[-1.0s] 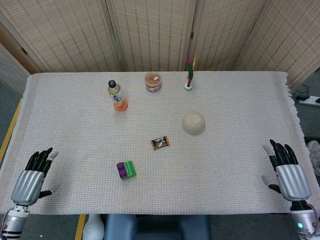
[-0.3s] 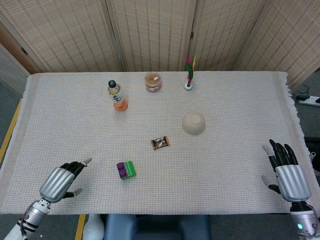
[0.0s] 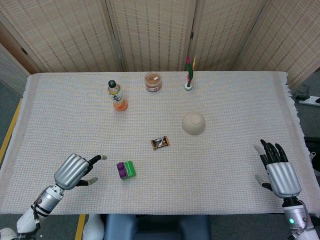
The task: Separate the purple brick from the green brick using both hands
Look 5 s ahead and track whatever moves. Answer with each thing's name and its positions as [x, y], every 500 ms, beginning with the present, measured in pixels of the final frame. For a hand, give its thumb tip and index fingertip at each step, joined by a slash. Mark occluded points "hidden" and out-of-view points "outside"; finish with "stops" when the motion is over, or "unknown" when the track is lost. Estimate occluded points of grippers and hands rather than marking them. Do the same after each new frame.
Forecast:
purple brick: [122, 170] [122, 170] [122, 170] [122, 170] [122, 170] [121, 170] [118, 170] [117, 168] [119, 165] [122, 156] [122, 150]
green brick: [129, 170] [129, 170] [129, 170] [129, 170] [129, 170] [128, 171] [125, 171] [125, 168] [128, 166] [132, 157] [132, 150]
left hand: [97, 179]/[106, 157] [114, 178]/[122, 161] [118, 179]/[130, 158] [119, 180]/[129, 164] [119, 180]/[129, 165] [117, 179]/[127, 165] [115, 178]/[125, 165] [115, 176]/[125, 163] [116, 174]/[126, 160] [119, 166]/[128, 151] [119, 160]/[128, 144]
right hand: [255, 175]/[254, 145] [258, 169]/[261, 137] [260, 168]/[262, 136] [260, 168]/[263, 136] [261, 169]/[263, 137] [259, 171]/[260, 139] [257, 172]/[257, 140] [250, 173]/[249, 141] [228, 172]/[225, 141] [194, 167]/[186, 137] [166, 167]/[155, 139]

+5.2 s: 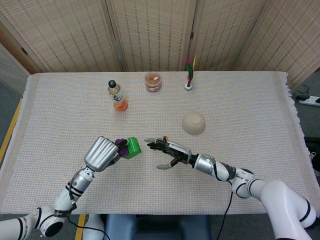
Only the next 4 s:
purple brick: [122, 148] [129, 151] [137, 153] [138, 151] [136, 148] [129, 148] [120, 150] [117, 154] [120, 159]
green brick: [131, 148] [139, 152] [146, 153] [147, 153] [147, 151] [154, 153] [171, 157] [190, 158] [193, 161]
left hand: [119, 157]/[127, 142] [127, 161]/[134, 145] [135, 161]/[142, 147] [137, 159]/[143, 146] [135, 157]/[142, 143] [128, 156]/[135, 143] [119, 158]/[125, 145] [116, 161]/[122, 149] [116, 165]/[125, 146]
right hand: [157, 167]/[145, 140] [154, 161]/[143, 135] [149, 158]/[139, 137] [148, 158]/[140, 141] [149, 158]/[141, 141] [157, 160]/[149, 144] [174, 165]/[166, 147] [193, 166]/[185, 149] [200, 167]/[190, 145]

